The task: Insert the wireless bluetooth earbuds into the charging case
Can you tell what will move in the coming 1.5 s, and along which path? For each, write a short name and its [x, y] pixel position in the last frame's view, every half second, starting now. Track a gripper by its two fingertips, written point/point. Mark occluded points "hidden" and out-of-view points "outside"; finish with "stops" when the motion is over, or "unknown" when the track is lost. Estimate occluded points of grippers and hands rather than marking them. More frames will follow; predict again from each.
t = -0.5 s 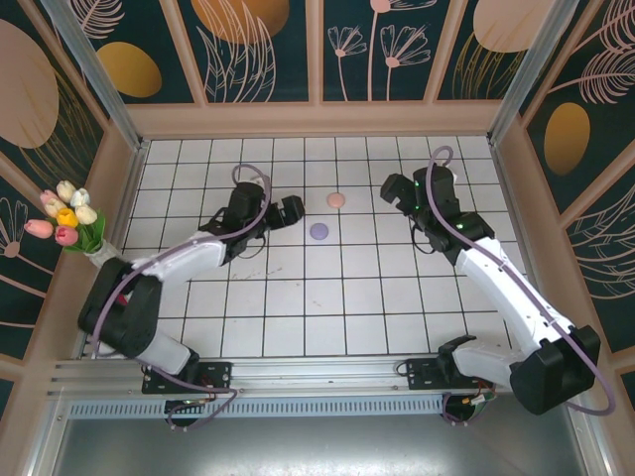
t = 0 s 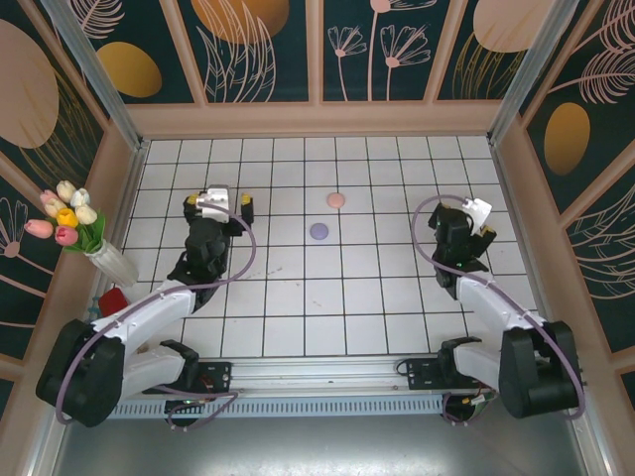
robot's left gripper: [202, 194]/[242, 195] [180, 212]/[217, 211] [174, 216]/[211, 215] [173, 215]/[208, 212]
robot's right gripper: [450, 208]/[483, 226] [442, 216]/[477, 227] [433, 216]/[466, 223] [431, 215]/[464, 222]

